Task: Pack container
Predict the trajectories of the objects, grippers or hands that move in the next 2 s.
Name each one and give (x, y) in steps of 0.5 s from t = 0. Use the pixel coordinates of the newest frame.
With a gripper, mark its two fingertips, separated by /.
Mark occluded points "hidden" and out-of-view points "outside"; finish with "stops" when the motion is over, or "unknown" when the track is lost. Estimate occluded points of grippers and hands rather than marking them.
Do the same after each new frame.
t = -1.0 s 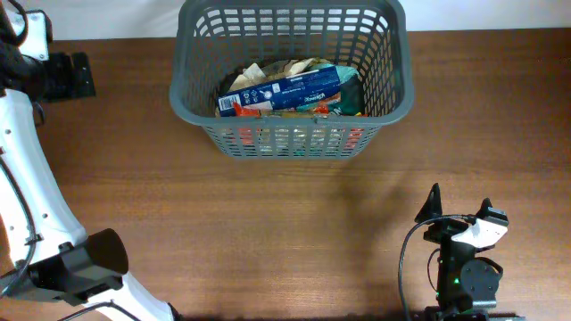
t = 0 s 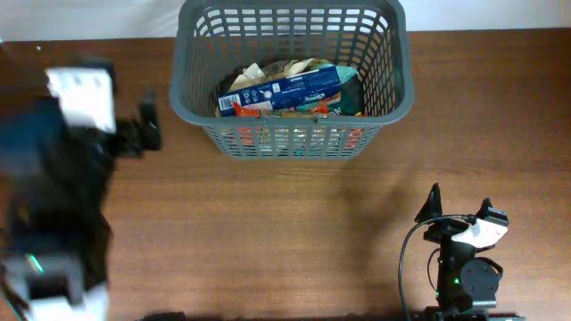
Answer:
robot's left gripper: (79, 84)/(147, 89) (148, 182)/(201, 190) (163, 192)/(211, 201) stops

